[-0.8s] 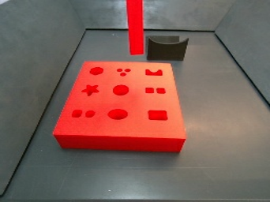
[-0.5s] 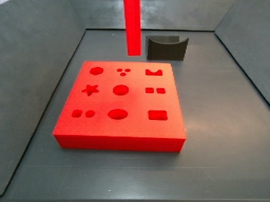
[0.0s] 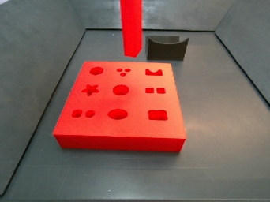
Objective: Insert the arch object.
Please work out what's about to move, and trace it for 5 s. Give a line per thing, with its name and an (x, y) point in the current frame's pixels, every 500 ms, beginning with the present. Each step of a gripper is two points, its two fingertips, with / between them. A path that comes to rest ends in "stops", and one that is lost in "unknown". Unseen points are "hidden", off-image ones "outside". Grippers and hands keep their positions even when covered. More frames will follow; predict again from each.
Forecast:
red arch peg: (132, 21) (140, 22) (146, 24) (148, 27) (151, 31) (154, 34) (159, 37) (163, 39) (161, 39) (160, 41) (159, 48)
gripper: outside outside outside outside (150, 16)/(150, 8) (154, 17)/(155, 10) (162, 19)/(164, 12) (166, 20)/(166, 14) (163, 16)/(163, 10) (162, 25)/(160, 18) (161, 29)/(160, 22)

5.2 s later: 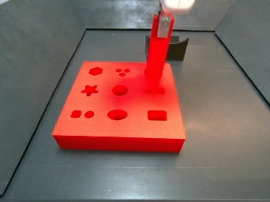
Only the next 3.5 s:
red arch peg: (159, 50) (160, 59) (162, 62) (161, 62) (160, 62) (161, 62) (161, 61) (162, 59)
gripper: (162, 37)/(160, 29) (163, 51)/(162, 43) (165, 52)/(164, 44) (162, 52)/(162, 44) (162, 52)/(161, 44) (162, 52)/(161, 44) (161, 53)/(161, 45) (164, 51)/(163, 43)

